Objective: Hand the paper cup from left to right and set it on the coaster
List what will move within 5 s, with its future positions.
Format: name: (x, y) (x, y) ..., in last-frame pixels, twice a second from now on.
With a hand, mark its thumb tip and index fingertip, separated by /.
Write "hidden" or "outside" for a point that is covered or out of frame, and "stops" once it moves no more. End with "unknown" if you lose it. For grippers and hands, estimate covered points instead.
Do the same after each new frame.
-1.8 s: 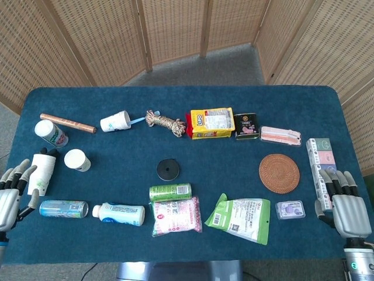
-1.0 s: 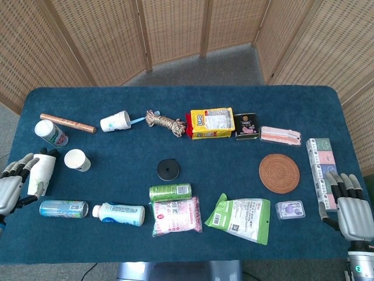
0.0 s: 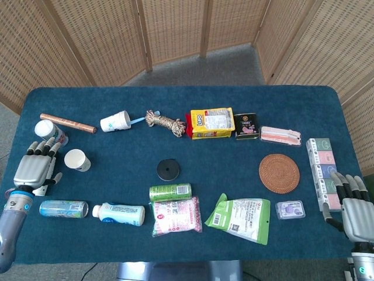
white paper cup: (77, 160) (78, 160) (79, 160) (79, 161) (79, 160) (93, 149) (133, 143) (173, 147) (199, 154) (213, 162) (213, 159)
left robot hand: (61, 174)/(60, 143) (76, 172)/(74, 144) (83, 171)/(80, 144) (84, 169)/(84, 147) (82, 165)/(83, 147) (96, 156)/(99, 138) (134, 150)/(140, 131) (172, 153)/(181, 135) (198, 159)/(208, 144) (212, 167)/(222, 153) (210, 167)/(226, 145)
right robot hand: (325, 204)/(331, 173) (329, 206)/(336, 175) (329, 207)/(337, 177) (328, 207)/(336, 177) (326, 207)/(333, 177) (321, 210)/(325, 180) (316, 217)/(319, 186) (322, 224)/(325, 193) (328, 229)/(333, 198) (334, 232)/(340, 201) (330, 229)/(336, 198)

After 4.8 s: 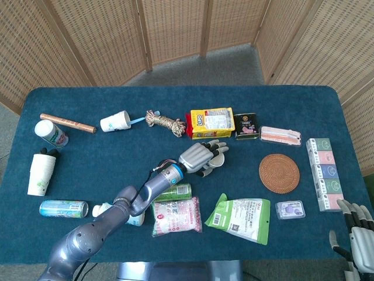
white paper cup: (214, 160) (211, 157) (210, 157) (210, 157) (210, 157) (210, 157) (210, 157) (210, 159) (216, 160) (236, 156) (273, 158)
left robot hand: (212, 169)/(228, 148) (207, 163)/(223, 140) (198, 152)/(213, 126) (140, 155)/(148, 122) (79, 172)/(76, 136) (74, 176)/(70, 140) (72, 176)/(68, 140) (72, 176)/(68, 141) (75, 177)/(72, 143) (78, 177)/(75, 142) (83, 178)/(82, 143)
right robot hand: (332, 231)/(338, 200) (326, 226)/(332, 196) (320, 218)/(324, 187) (276, 208)/(275, 170) (238, 197)/(230, 157) (214, 180)/(202, 144) (214, 177)/(200, 144) (210, 172)/(199, 141) (216, 169)/(207, 142) (236, 165)/(229, 138) (272, 167)/(271, 139)

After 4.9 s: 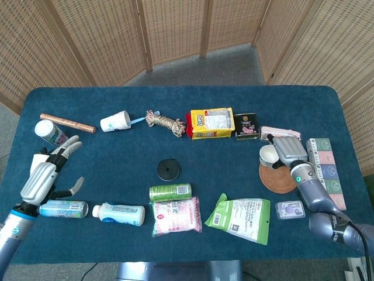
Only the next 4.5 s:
white paper cup: (270, 156) (285, 166) stops
left robot hand: (82, 178)/(81, 143) (84, 178)/(83, 143) (85, 179)/(84, 143) (85, 179)/(84, 143) (86, 179)/(85, 143) (87, 179)/(85, 143) (74, 180)/(71, 144) (53, 184)/(46, 150) (29, 202)/(18, 169) (28, 207)/(17, 174)
right robot hand: (269, 166)/(268, 136) (284, 174)/(280, 147) (283, 176)/(280, 149) (282, 177)/(279, 146) (284, 179)/(281, 147) (282, 180)/(280, 148) (282, 166)/(287, 131) (302, 159)/(315, 122) (339, 184)/(357, 148) (341, 197)/(358, 162)

